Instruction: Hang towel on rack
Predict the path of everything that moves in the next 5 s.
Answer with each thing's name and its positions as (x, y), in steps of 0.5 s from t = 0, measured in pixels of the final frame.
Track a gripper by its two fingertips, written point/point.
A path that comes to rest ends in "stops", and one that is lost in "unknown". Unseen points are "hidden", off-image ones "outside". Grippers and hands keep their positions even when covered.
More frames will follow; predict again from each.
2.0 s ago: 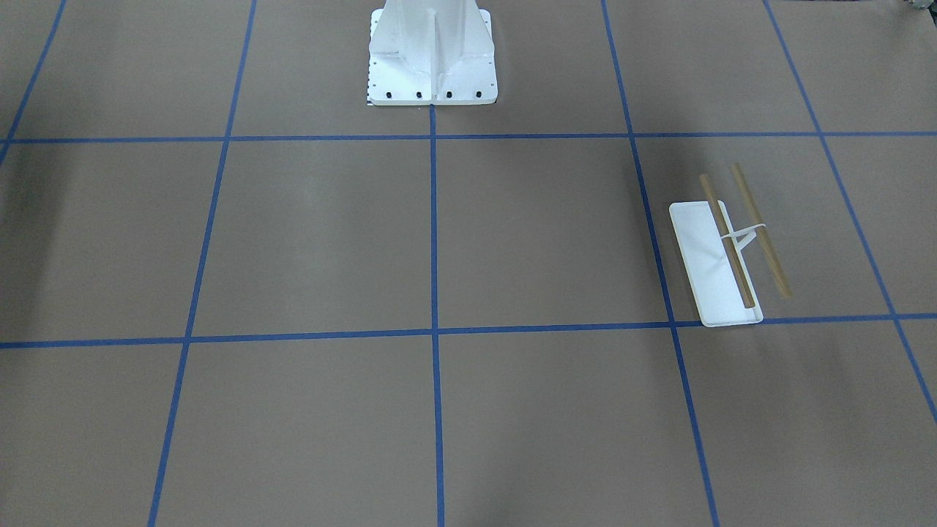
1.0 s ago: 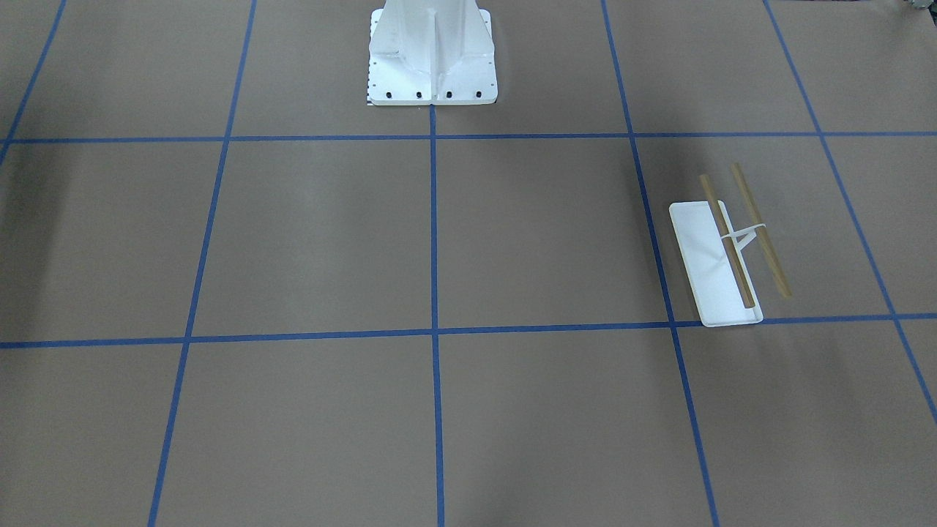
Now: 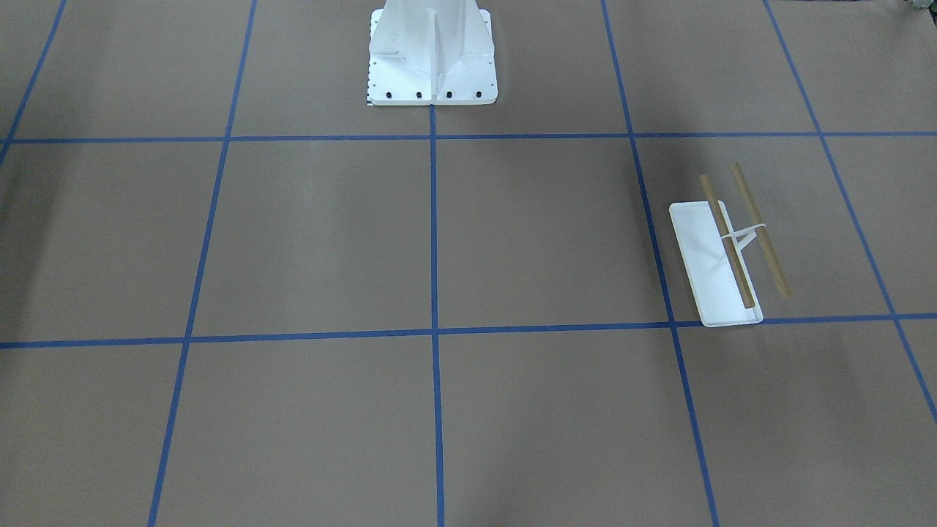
robot's left gripper: outside outside outside outside outside outside outside outside outside outside/(906, 257) (702, 275)/(651, 282)
robot's right gripper: outside outside outside outside outside outside outside outside outside (117, 199)/(114, 201) (237, 130)/(234, 132)

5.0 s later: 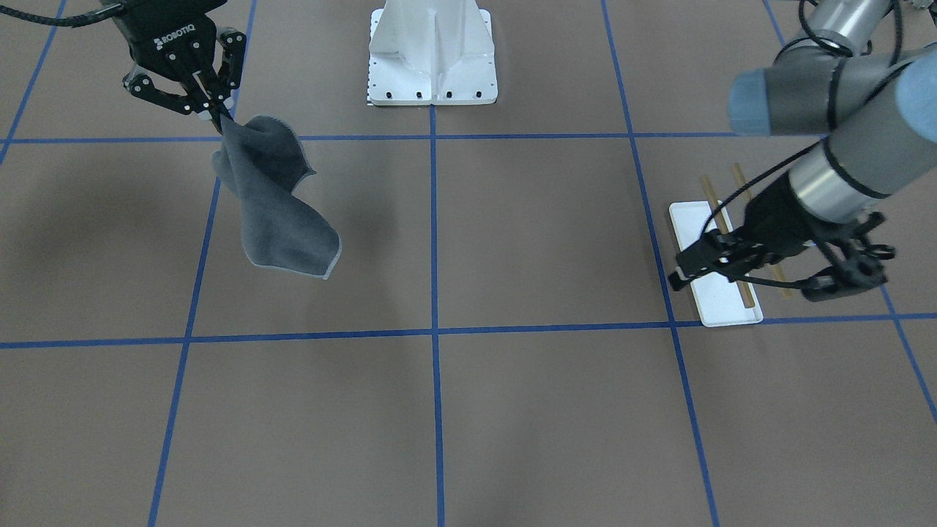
dark gray towel: (275, 201) (304, 186) (307, 180) (308, 175) (309, 168) (310, 164) (311, 165) (314, 162) (314, 156) stops
robot's left gripper: (718, 277)/(668, 284) (520, 253)/(469, 260) (414, 220)/(364, 222) (369, 197)/(317, 197) (355, 199)/(302, 198) (337, 207)/(312, 206) (326, 210)/(326, 210) (345, 218)/(321, 217) (343, 219)/(325, 219) (364, 218)/(310, 218) (341, 209)/(291, 208)
robot's right gripper: (233, 132)/(230, 133) (271, 114)/(268, 116) (281, 103)/(278, 104) (282, 103)/(279, 104) (282, 91)/(279, 93) (283, 88)/(280, 89) (284, 87)/(281, 89) (284, 82)/(281, 83) stops

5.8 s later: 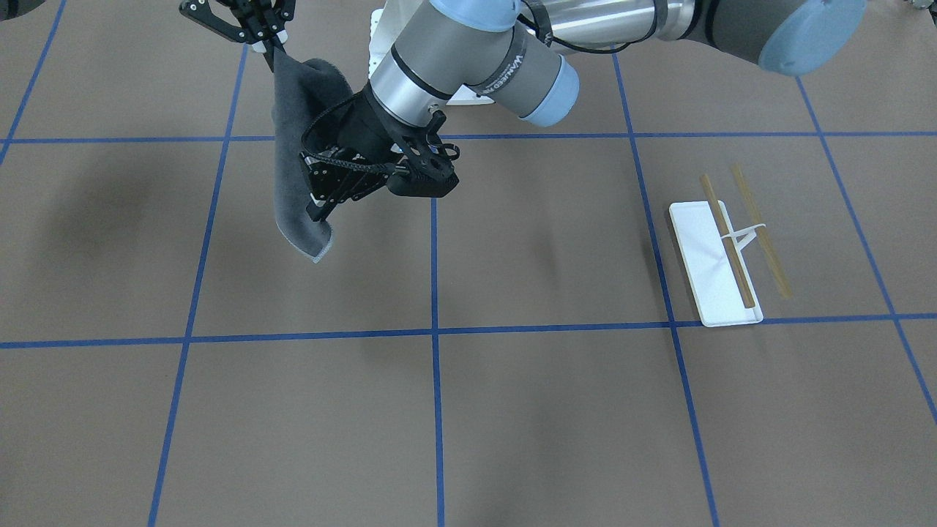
dark gray towel: (310, 151) (388, 173) (466, 196) (571, 215) (685, 234) (753, 232) (760, 235) stops
robot's left gripper: (314, 217)/(313, 217) (343, 232)/(342, 232) (473, 221)/(473, 221) (600, 207)/(600, 207) (708, 222)/(707, 222) (800, 227)/(799, 227) (815, 231)/(815, 231) (820, 259)/(819, 260) (812, 275)/(812, 275) (812, 272)/(808, 276) (853, 247)/(827, 258)
robot's right gripper: (285, 72)/(282, 73) (269, 69)/(248, 79) (208, 81)/(134, 101) (136, 145)/(56, 161) (79, 193)/(1, 204) (38, 216)/outside (18, 223)/outside (17, 223)/outside (19, 222)/outside (19, 222)/outside (9, 219)/outside

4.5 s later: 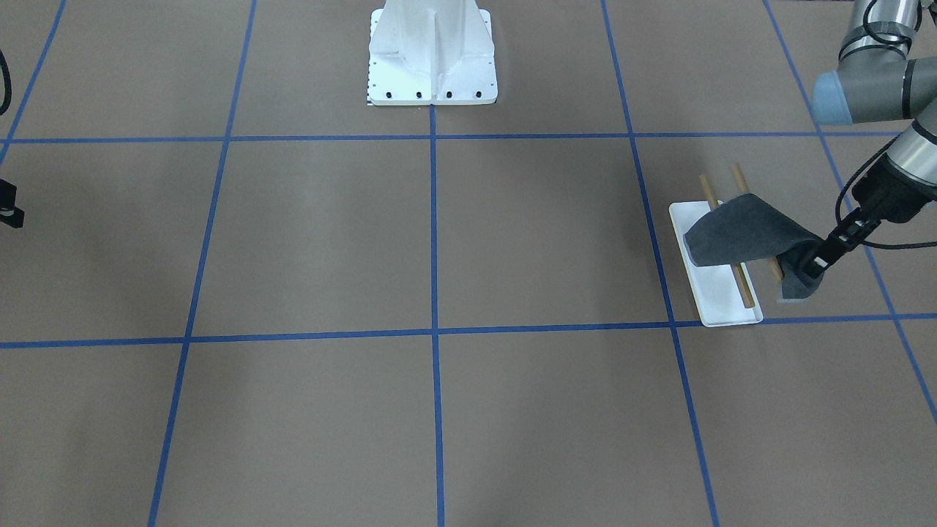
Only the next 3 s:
robot's left gripper: (813, 271)/(808, 276) (858, 245)/(831, 256) outside/(922, 230) outside outside outside outside
robot's right gripper: (19, 222)/outside (8, 219)/outside outside outside outside outside outside

